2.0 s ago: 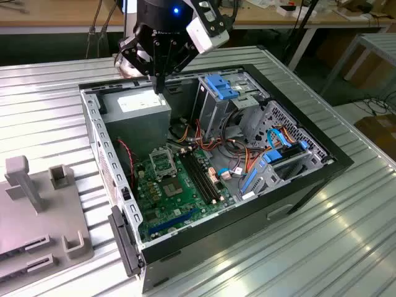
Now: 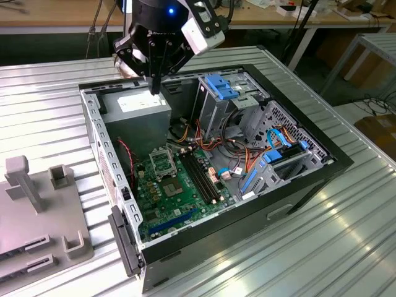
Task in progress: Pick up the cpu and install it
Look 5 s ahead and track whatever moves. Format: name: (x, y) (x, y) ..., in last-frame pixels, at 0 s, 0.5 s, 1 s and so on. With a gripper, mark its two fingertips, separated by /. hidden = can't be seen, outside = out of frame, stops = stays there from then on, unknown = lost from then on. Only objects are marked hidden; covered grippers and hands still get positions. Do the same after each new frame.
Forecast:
gripper: (154, 91)/(154, 91) (153, 91)/(153, 91) (152, 92)/(152, 92) (151, 92)/(151, 92) (150, 92)/(150, 92) (149, 92)/(149, 92) (148, 93)/(148, 93) (147, 93)/(147, 93) stops

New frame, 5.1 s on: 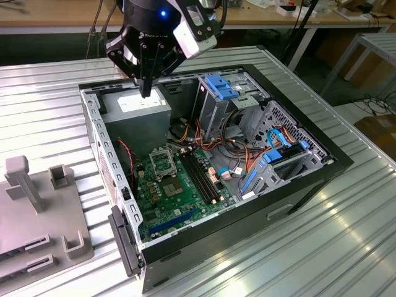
gripper: (145, 94)/(145, 94) (144, 94)/(144, 94) (144, 94)/(143, 94) (143, 94)/(142, 94) (142, 95)/(142, 95) (141, 95)/(141, 95) (140, 95)/(140, 95) (139, 95)/(138, 96) (134, 96)/(134, 96) (123, 98)/(123, 98) (113, 100)/(113, 100)

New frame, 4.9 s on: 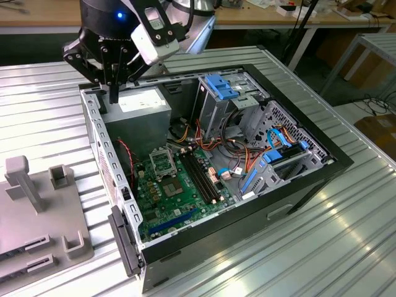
gripper: (115, 99)/(115, 99) (111, 100)/(111, 100) (111, 100)/(111, 100) (110, 100)/(110, 100) (107, 101)/(107, 101) (104, 101)/(104, 101) (101, 102)/(101, 102) (99, 102)/(98, 102) (96, 102)/(96, 102) (93, 103)/(93, 103) (91, 103)/(90, 103)

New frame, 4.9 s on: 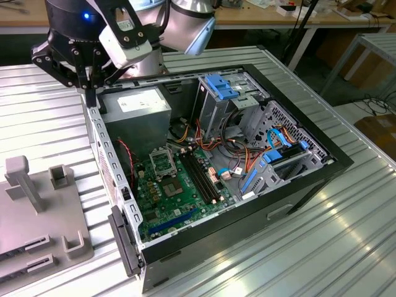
gripper: (91, 103)/(91, 103) (89, 104)/(89, 104) (87, 104)/(86, 104) (84, 104)/(83, 105) (82, 105)/(81, 105) (79, 105)/(79, 105) (77, 106)/(76, 106) (74, 106)/(74, 106) (72, 107)/(71, 107) (69, 107)/(69, 107) (64, 108)/(63, 108)

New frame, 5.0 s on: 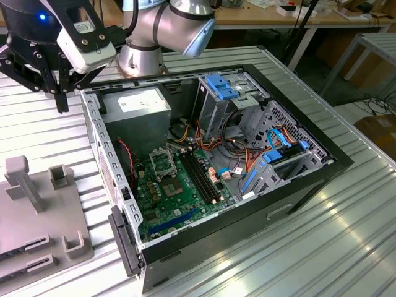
gripper: (64, 108)/(63, 108) (58, 109)/(57, 109) (54, 110)/(54, 110) (49, 110)/(49, 110) (45, 111)/(44, 111) (40, 112)/(40, 112) (36, 113)/(36, 113) (33, 113)/(33, 113) (33, 113)/(33, 113) (32, 113)/(32, 113) (29, 114)/(28, 114)

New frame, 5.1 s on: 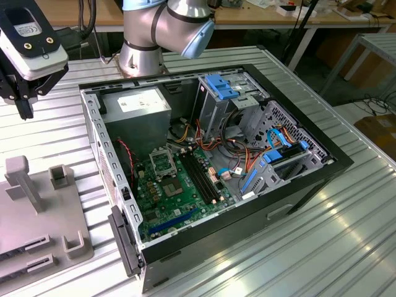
gripper: (29, 114)/(28, 114) (26, 114)/(26, 114) (24, 115)/(24, 115) (24, 115)/(23, 115) (24, 115)/(23, 115) (22, 115)/(21, 115) (16, 116)/(16, 116) (11, 117)/(11, 117) (5, 119)/(4, 119) outside outside

